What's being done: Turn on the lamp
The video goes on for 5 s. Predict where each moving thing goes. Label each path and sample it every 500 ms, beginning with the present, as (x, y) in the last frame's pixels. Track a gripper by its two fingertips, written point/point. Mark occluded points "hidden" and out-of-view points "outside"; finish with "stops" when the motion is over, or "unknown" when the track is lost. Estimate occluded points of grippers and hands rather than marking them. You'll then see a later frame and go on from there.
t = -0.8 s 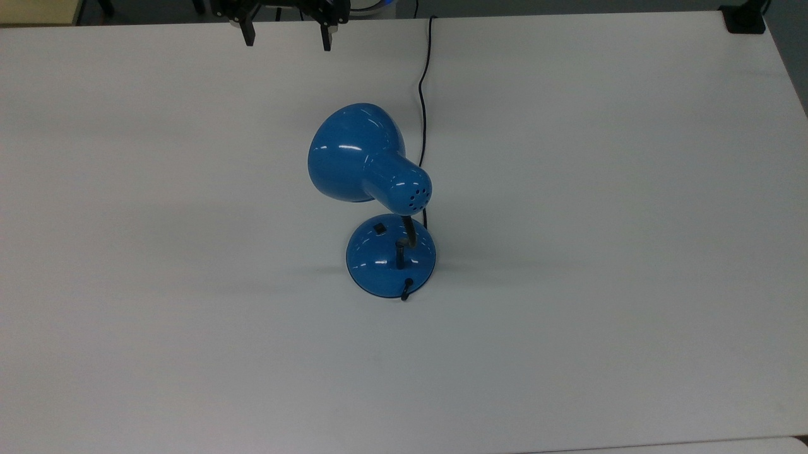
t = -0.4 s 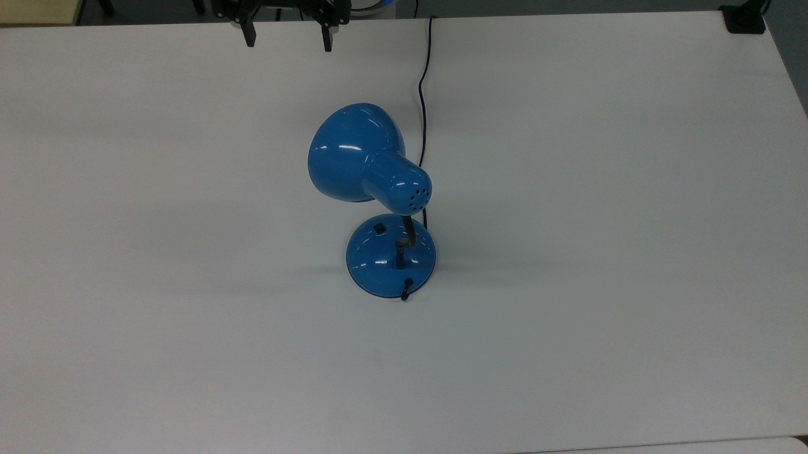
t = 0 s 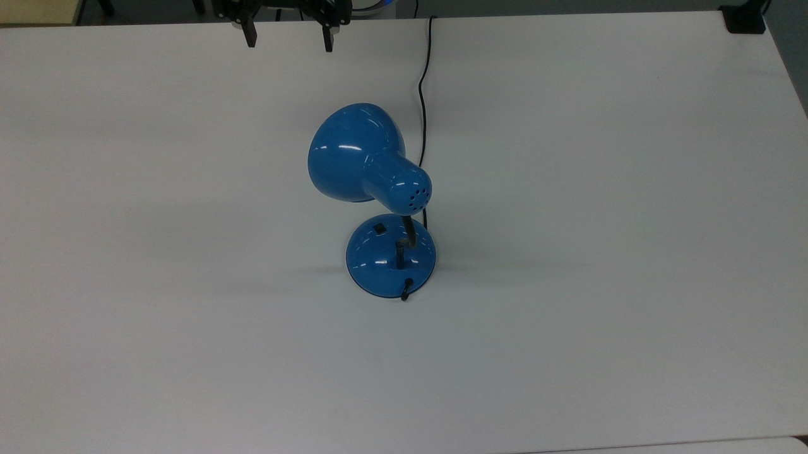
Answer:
gripper: (258, 43)/(327, 47) (259, 43)/(327, 47) (258, 47)/(327, 44) (264, 59)/(331, 50) (293, 83)/(336, 75) (333, 125)/(334, 125) (361, 183)/(361, 183) (381, 218)/(381, 218) (384, 232)/(385, 232) (384, 237)/(385, 237) (383, 228)/(384, 228)

